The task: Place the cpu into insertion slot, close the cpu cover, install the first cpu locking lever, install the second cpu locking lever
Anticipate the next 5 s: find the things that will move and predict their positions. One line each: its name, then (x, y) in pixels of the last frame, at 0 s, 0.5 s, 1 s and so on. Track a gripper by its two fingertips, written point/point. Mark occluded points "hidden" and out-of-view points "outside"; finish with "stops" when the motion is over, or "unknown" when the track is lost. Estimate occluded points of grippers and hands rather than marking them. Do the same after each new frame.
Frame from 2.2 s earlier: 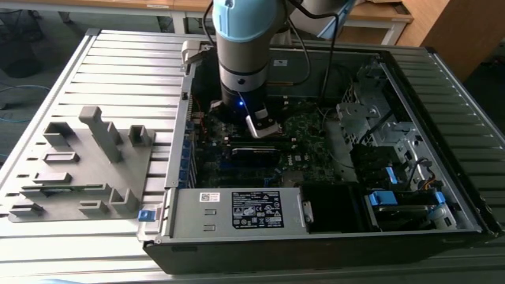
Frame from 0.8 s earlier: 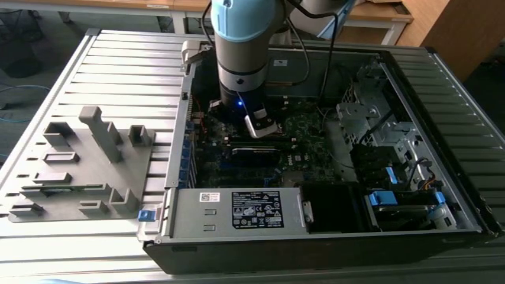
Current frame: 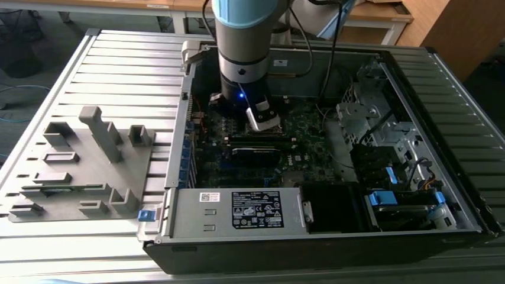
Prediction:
gripper: (246, 126)/(246, 126) (247, 123)/(246, 123) (247, 120)/(247, 120) (248, 119)/(247, 119) (248, 119)/(248, 119) (254, 119)/(254, 119) (259, 119)/(259, 119) (264, 120)/(264, 120) (267, 121)/(266, 121) (267, 120)/(267, 120) (267, 117)/(267, 117)

